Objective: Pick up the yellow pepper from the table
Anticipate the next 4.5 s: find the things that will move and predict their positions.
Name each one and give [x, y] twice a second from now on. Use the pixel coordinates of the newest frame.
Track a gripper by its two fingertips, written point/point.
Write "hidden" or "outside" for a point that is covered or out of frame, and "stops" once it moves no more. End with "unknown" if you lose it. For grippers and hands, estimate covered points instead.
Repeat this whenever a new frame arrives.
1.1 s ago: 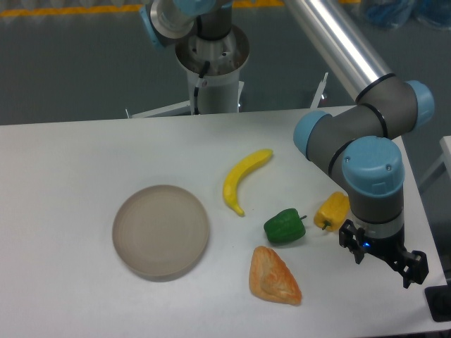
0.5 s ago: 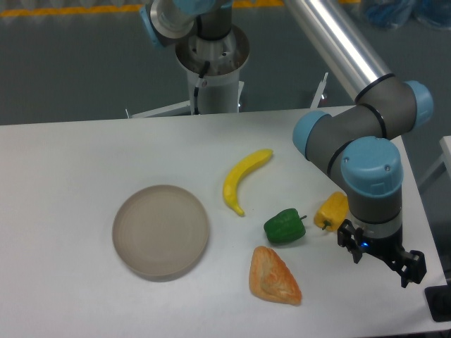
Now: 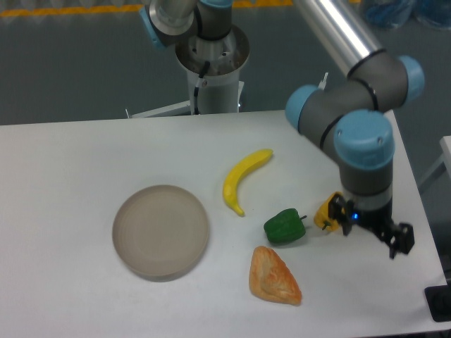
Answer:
yellow pepper: [333, 211] [333, 211] [333, 211] [333, 211] [333, 211] [333, 211] [334, 211] [336, 211] [339, 209] [349, 201]
gripper: [392, 253]/[349, 232] [406, 196]/[367, 174] [389, 195]/[353, 175] [378, 203]/[342, 185] [366, 208]/[332, 190] [356, 210]/[323, 191] [351, 213]/[318, 194] [341, 213]/[327, 205] [350, 213]/[338, 206] [369, 195]/[355, 188]

